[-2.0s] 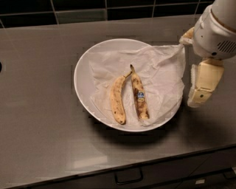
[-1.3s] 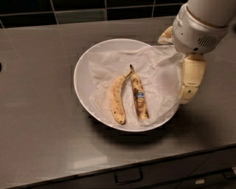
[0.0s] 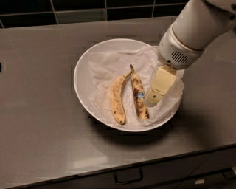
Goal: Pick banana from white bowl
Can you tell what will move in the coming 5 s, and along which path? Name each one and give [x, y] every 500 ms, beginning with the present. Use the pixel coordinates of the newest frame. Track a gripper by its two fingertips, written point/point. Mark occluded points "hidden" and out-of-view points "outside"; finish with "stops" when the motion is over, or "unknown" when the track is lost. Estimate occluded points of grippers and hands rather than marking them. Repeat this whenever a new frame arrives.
robot gripper: [148, 104]/[152, 55] [132, 104]/[143, 59] [116, 104]/[135, 63] [117, 102]/[138, 64] [119, 100]/[140, 65] [121, 98]/[144, 66] [118, 97]/[144, 68] [116, 98]/[143, 73] [117, 99]/[143, 76] [120, 99]/[147, 78] [125, 97]/[156, 78]

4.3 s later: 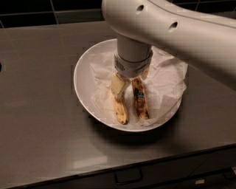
brown-spotted banana with sticker: [140, 95] [140, 95] [140, 95] [140, 95] [140, 95] [140, 95] [140, 95] [140, 95] [140, 95] [143, 95] [146, 95]
yellow curved banana: [119, 99] [120, 99] [121, 99] [121, 99] [121, 99] [121, 99] [121, 99] [121, 99] [121, 99] [125, 102] [129, 104]
robot gripper: [118, 100]/[144, 78] [123, 98]/[153, 78] [127, 95]/[153, 80] [130, 93]/[149, 82] [129, 94]/[148, 83] [129, 97]/[148, 86] [128, 100]/[148, 88] [131, 102]/[149, 91] [132, 103]/[147, 93] [136, 101]/[148, 92] [139, 100]/[149, 92]

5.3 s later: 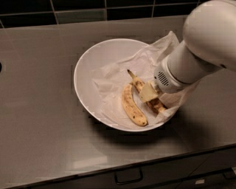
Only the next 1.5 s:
brown-spotted banana with sticker: [148, 94] [158, 93] [160, 86] [160, 80]
yellow curved banana: [132, 106] [139, 109] [142, 109] [142, 109]
white paper liner: [146, 85] [152, 86] stops
white bowl: [128, 85] [133, 88] stops
robot gripper: [142, 99]/[150, 92] [152, 96]/[159, 89] [153, 88]/[159, 80] [151, 81]/[157, 72]

